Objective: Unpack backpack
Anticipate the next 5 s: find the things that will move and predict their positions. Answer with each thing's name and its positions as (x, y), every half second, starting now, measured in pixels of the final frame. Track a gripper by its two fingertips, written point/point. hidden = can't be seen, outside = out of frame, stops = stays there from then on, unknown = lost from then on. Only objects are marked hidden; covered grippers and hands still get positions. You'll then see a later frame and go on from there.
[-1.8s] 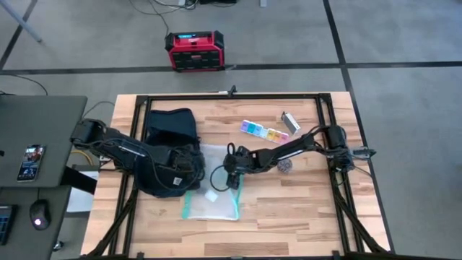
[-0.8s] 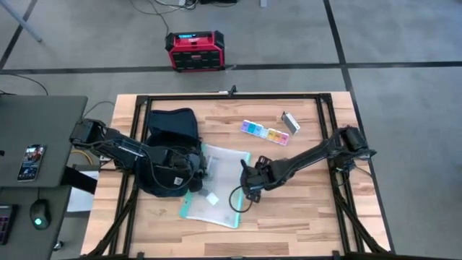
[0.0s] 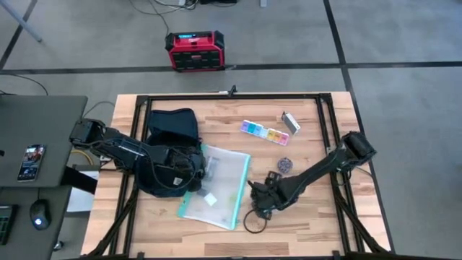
mesh zipper pouch with teal edges: (214, 186) (213, 187) (212, 187) (214, 189) (217, 191) (212, 197) (215, 201) (219, 199) (223, 195) (227, 192) (231, 194)
small white box: (210, 199) (209, 199) (207, 199) (211, 203) (214, 207) (208, 212) (215, 216) hidden hidden hidden hidden
long clear and blue package: (207, 177) (206, 177) (204, 178) (207, 181) (210, 184) (205, 188) (207, 191) (212, 191) (218, 189) (224, 187) (223, 186)
left gripper: (204, 173)/(204, 176) (199, 183)/(198, 186) (193, 192)/(192, 195) (202, 194)/(201, 199) (210, 197)/(209, 204) (204, 207)/(202, 215) (207, 210)/(205, 219) (212, 210)/(210, 217) (217, 209)/(215, 214) (222, 208)/(220, 211) (222, 209)/(220, 211)
right gripper: (258, 194)/(263, 206) (243, 186)/(245, 196) (227, 177)/(227, 186) (231, 184)/(232, 194) (235, 190)/(236, 202) (233, 189)/(234, 202) (233, 189)/(234, 203) (231, 193)/(233, 205) (228, 198)/(230, 208) (225, 202)/(227, 211) (246, 198)/(248, 203)

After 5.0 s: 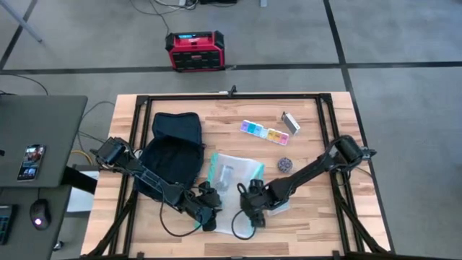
left gripper: (222, 209)/(220, 211) (222, 209)/(220, 211) (222, 209)/(220, 212) (221, 210)/(220, 212) (221, 210)/(219, 212) (220, 211)/(219, 213) (220, 211)/(219, 213) (216, 207)/(214, 209) (208, 200)/(207, 203) (205, 196)/(204, 199) (206, 196)/(206, 199)
right gripper: (246, 198)/(248, 203) (251, 192)/(254, 208) (249, 191)/(253, 207) (244, 199)/(250, 212) (242, 203)/(248, 216) (252, 199)/(258, 214) (273, 190)/(274, 206) (274, 187)/(272, 202) (261, 189)/(259, 201) (253, 191)/(251, 200) (248, 191)/(247, 197)

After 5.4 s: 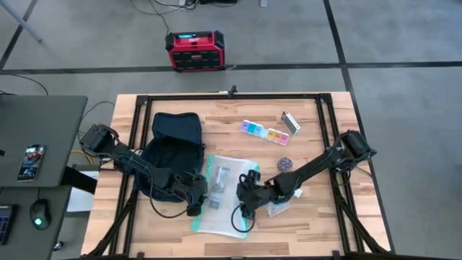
left gripper: (206, 196)/(206, 199) (204, 196)/(203, 199) (201, 195)/(200, 198) (212, 196)/(211, 199) (217, 197)/(216, 200) (216, 196)/(215, 199) (216, 195)/(215, 198) stops
right gripper: (240, 190)/(238, 196) (237, 190)/(236, 197) (234, 191)/(233, 197) (234, 191)/(232, 197) (230, 187)/(229, 194) (223, 181)/(223, 190) (224, 180)/(224, 188) (231, 182)/(231, 187) (221, 176)/(221, 184) (231, 182)/(232, 187) (252, 185)/(254, 189)

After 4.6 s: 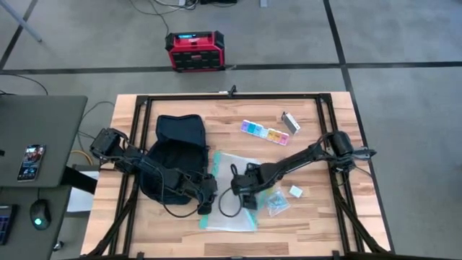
small clear bag of teal pieces: (276, 202) hidden hidden hidden hidden (300, 206) (300, 206) (297, 206) (294, 206) (290, 206) (288, 206)
small white box: (296, 191) (307, 189) (317, 187) (326, 186) stops
left gripper: (216, 194)/(215, 197) (217, 192)/(216, 195) (218, 189)/(217, 193) (221, 186)/(220, 190) (231, 179)/(231, 185) (240, 174)/(241, 182) (243, 176)/(243, 183) (243, 174)/(243, 181) (242, 170)/(242, 177) (241, 166)/(241, 173) (242, 165)/(242, 173)
right gripper: (235, 183)/(235, 188) (257, 185)/(258, 189) (279, 187)/(281, 190) (297, 189)/(300, 191) (298, 190)/(301, 192) (298, 191)/(302, 192) (298, 191)/(302, 192) (297, 190)/(301, 192) stops

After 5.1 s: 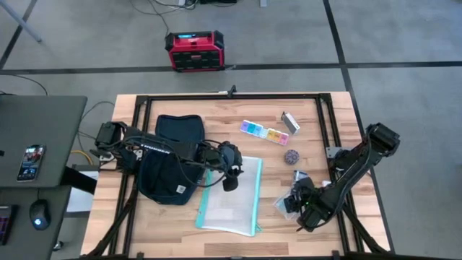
mesh zipper pouch with teal edges: (230, 193) (230, 193) (230, 193) (230, 193) (230, 193) (230, 193) (225, 194) (214, 195) (215, 196) stops
small clear bag of teal pieces: (288, 206) (289, 207) (289, 209) (286, 209) (282, 209) (279, 209) (276, 209) (271, 207) stops
long clear and blue package: (298, 191) (298, 191) (297, 191) (291, 190) (285, 190) (279, 188) (269, 185) (256, 181) stops
left gripper: (243, 165)/(243, 173) (244, 165)/(244, 172) (250, 167)/(251, 175) (263, 175)/(262, 181) (275, 182)/(273, 188) (280, 187)/(278, 192) (273, 182)/(271, 186) (263, 174)/(261, 178) (260, 179)/(258, 181) stops
right gripper: (294, 190)/(298, 192) (293, 191)/(298, 194) (292, 192)/(296, 195) (287, 194)/(290, 198) (282, 197)/(284, 201) (278, 197)/(279, 202) (274, 197)/(276, 202) (273, 197)/(275, 204) (271, 195)/(274, 202) (268, 190)/(269, 199) (262, 188)/(263, 197)

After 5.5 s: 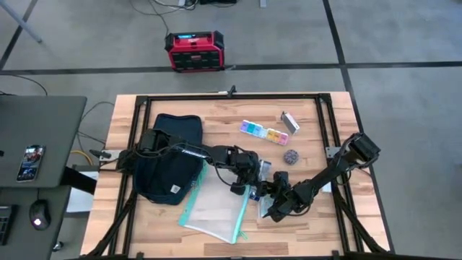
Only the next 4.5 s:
mesh zipper pouch with teal edges: (217, 199) (218, 200) (219, 201) (220, 202) (220, 202) (220, 202) (217, 202) (211, 201) stops
long clear and blue package: (260, 181) (260, 182) (261, 182) (262, 183) (262, 188) (265, 204) (261, 213) (250, 208) stops
left gripper: (260, 180)/(258, 183) (260, 180)/(258, 183) (261, 181)/(259, 184) (262, 182)/(260, 185) (258, 177)/(256, 182) (247, 164)/(244, 174) (232, 175)/(229, 184) (226, 184)/(224, 190) stops
right gripper: (257, 186)/(256, 194) (256, 186)/(256, 194) (256, 187)/(256, 194) (256, 188)/(256, 194) (257, 193)/(257, 198) (262, 205)/(262, 209) (257, 214)/(258, 218) (247, 209)/(247, 213) stops

